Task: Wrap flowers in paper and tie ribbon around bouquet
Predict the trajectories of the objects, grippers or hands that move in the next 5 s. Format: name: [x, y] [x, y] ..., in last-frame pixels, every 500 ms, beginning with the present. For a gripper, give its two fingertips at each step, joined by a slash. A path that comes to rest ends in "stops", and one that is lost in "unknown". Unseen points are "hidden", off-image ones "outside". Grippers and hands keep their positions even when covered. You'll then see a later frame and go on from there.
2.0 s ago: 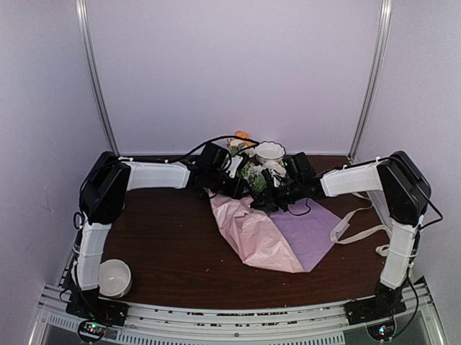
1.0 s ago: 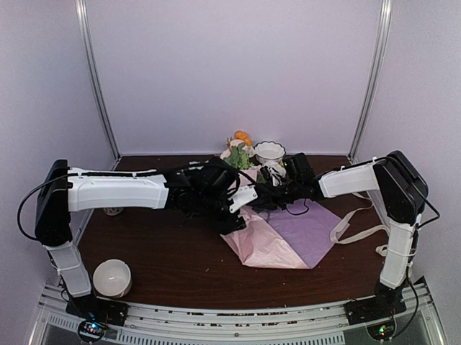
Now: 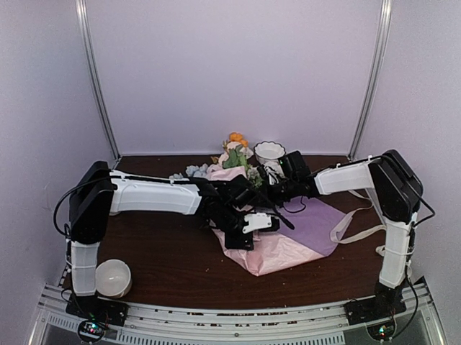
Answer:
robot's left gripper: [252, 241]/[252, 251] [254, 242]/[252, 254] [255, 245]/[255, 255] [256, 248]/[256, 258] [256, 249]/[256, 260] [255, 249]/[255, 260] [253, 249]/[253, 260] [250, 248]/[250, 258] stops
robot's right gripper: [249, 202]/[249, 202] [251, 199]/[251, 199] [254, 200]/[254, 200] [263, 185]/[270, 188] [283, 237]/[289, 239] [278, 233]/[283, 235] [271, 242]/[274, 243] [261, 242]/[267, 244] [269, 240]/[273, 243] [275, 241]/[278, 244] [264, 232]/[267, 235]

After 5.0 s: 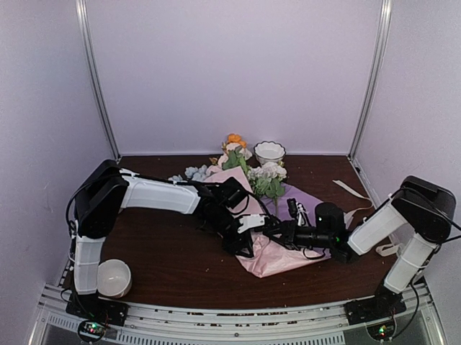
robot's left gripper: [252, 246]/[252, 257] [250, 244]/[251, 254] [246, 218]/[249, 228] [241, 218]/[246, 228] [242, 220]/[247, 230] [243, 220]/[247, 230] [238, 200]/[244, 210] [242, 168]/[249, 180] [244, 186]/[249, 192] [245, 195]/[245, 195] [246, 196]/[246, 196]
robot's right gripper: [264, 232]/[267, 235] [267, 241]/[267, 241] [273, 247]/[273, 247] [280, 252]/[280, 252] [285, 246]/[287, 246] [261, 261]/[262, 261] [266, 268]/[266, 268] [266, 268]/[266, 268] [265, 268]/[266, 268] [267, 273]/[268, 273] [266, 246]/[270, 245]

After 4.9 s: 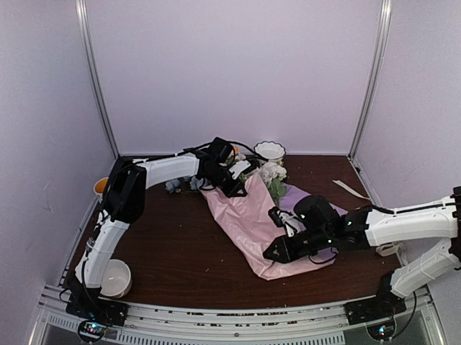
pink and purple wrapping paper: [274, 224] [274, 224] [274, 224] [274, 224] [274, 224] [273, 225] [273, 226] [271, 225] [267, 224] [256, 219] [247, 216]
cream ribbon: [363, 226] [363, 226] [363, 226] [364, 213] [364, 208] stops
robot's right gripper: [264, 255]/[268, 254] [331, 213]/[343, 215] [331, 241]/[334, 241] [350, 169]/[354, 168] [347, 193]/[364, 191] [329, 227]/[347, 232] [307, 261]/[322, 275] [301, 261]/[311, 272] [310, 258]/[310, 258] [296, 236]/[296, 236] [264, 254]/[264, 254]

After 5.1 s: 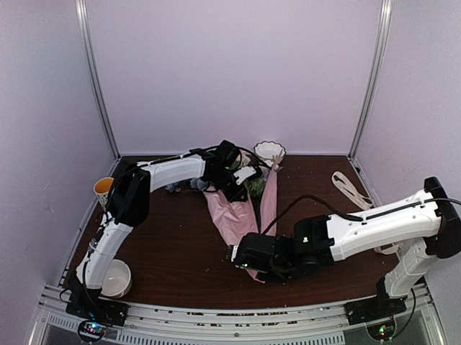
pink and purple wrapping paper: [246, 216] [248, 214] [252, 217] [256, 220] [248, 223] [243, 221] stops
robot's left gripper: [246, 201]/[246, 201] [246, 201]/[246, 201] [246, 202]/[246, 202] [246, 202]/[246, 202] [245, 202]/[245, 202] [242, 197]/[245, 201] [233, 166]/[239, 174] [252, 185]/[256, 198] [246, 215]/[247, 225] [256, 212]/[257, 225] [260, 216]/[259, 235]
robot's right gripper: [264, 257]/[264, 257] [261, 261]/[262, 259] [274, 230]/[287, 223] [288, 208]/[288, 208] [253, 232]/[253, 232] [247, 254]/[247, 254] stops

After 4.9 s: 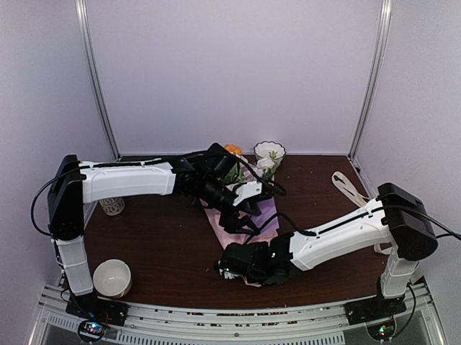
pink and purple wrapping paper: [243, 221] [243, 221] [243, 221] [241, 221] [242, 221] [241, 220] [241, 219] [241, 219] [242, 219] [247, 222] [254, 226]
robot's left gripper: [260, 215]/[259, 234] [254, 204]/[258, 223] [244, 193]/[250, 205] [271, 173]/[281, 190] [264, 197]/[277, 210] [259, 206]/[260, 206] [241, 184]/[246, 192] [253, 178]/[264, 193] [220, 172]/[232, 183] [233, 204]/[244, 213] [239, 202]/[248, 211]
robot's right gripper: [251, 255]/[251, 255] [250, 254]/[250, 254] [251, 254]/[251, 254] [251, 255]/[251, 255] [249, 255]/[249, 255] [249, 255]/[249, 255] [248, 252]/[248, 252] [245, 247]/[245, 247] [245, 247]/[245, 247] [245, 237]/[247, 228] [269, 209]/[284, 203]

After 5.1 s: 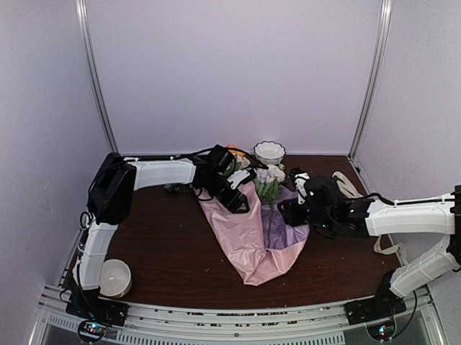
pink and purple wrapping paper: [256, 227] [260, 228] [264, 228] [264, 228] [258, 227] [248, 227] stops
robot's left gripper: [239, 202]/[249, 211] [239, 202]/[249, 211] [239, 202]/[249, 211] [240, 202]/[250, 212] [243, 202]/[252, 212] [239, 200]/[248, 208] [222, 174]/[231, 181] [215, 214]/[223, 216] [217, 224]/[217, 224] [218, 214]/[218, 214] [217, 213]/[217, 213]
robot's right gripper: [278, 206]/[292, 203] [294, 197]/[308, 199] [305, 195]/[315, 197] [320, 203]/[320, 203] [267, 198]/[267, 198] [233, 240]/[233, 240] [233, 245]/[233, 245] [233, 244]/[233, 244] [234, 244]/[235, 243] [234, 243]/[239, 233] [243, 237]/[247, 232]

